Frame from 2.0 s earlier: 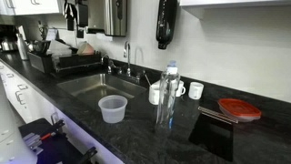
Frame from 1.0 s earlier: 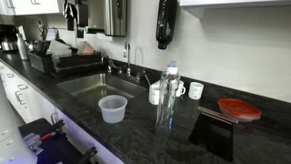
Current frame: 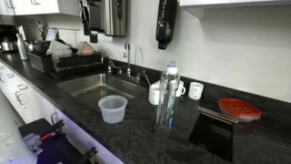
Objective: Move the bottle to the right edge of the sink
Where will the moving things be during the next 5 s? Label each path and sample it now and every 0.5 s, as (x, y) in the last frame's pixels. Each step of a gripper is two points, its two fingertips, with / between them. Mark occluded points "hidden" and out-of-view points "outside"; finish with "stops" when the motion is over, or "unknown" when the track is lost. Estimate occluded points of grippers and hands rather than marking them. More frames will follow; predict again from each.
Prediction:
black two-finger robot gripper: (94, 42)/(87, 35) (101, 46)/(97, 38) (102, 46)/(97, 38) (111, 61)/(112, 49) (120, 66)/(128, 53) (121, 67)/(132, 53) (135, 78)/(158, 61) (142, 84)/(171, 67) (145, 84)/(174, 68) (147, 83)/(177, 70) (150, 84)/(178, 72)

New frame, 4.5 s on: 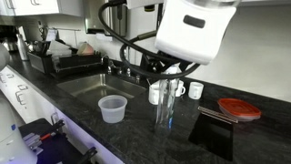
clear plastic bottle with blue cap: (167, 100) (167, 100) (167, 100) (167, 100) (167, 100) (166, 100) (166, 100) (167, 100) (168, 99) (167, 92) (166, 83)
black two-finger robot gripper: (147, 83)/(176, 70) (150, 84)/(178, 72) (152, 85)/(180, 73) (154, 85)/(181, 75) (151, 89)/(178, 79) (150, 93)/(177, 83) (154, 97)/(181, 86) (158, 93)/(183, 83) (161, 89)/(178, 83) (159, 80)/(174, 75) (157, 71)/(170, 67)

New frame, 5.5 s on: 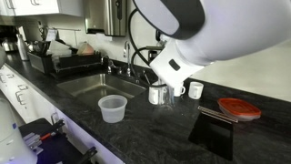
clear plastic bottle with blue cap: (165, 75) (148, 70) (134, 65) (132, 63) (131, 61) (127, 59) (125, 61) (126, 63) (127, 64) (131, 69) (135, 74)
black two-finger robot gripper: (155, 61)/(167, 58) (136, 57)/(149, 54) (120, 54)/(133, 50) (120, 54)/(132, 50) (120, 53)/(130, 49) (117, 53)/(127, 48) (115, 55)/(125, 51) (116, 57)/(126, 52) (118, 58)/(127, 53) (122, 64)/(132, 59) (127, 70)/(136, 65)

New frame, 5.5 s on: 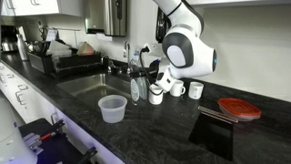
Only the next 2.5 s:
black two-finger robot gripper: (131, 75)/(140, 71) (131, 75)/(142, 70) (132, 76)/(143, 70) (132, 76)/(145, 70) (138, 79)/(152, 72) (140, 80)/(156, 73)

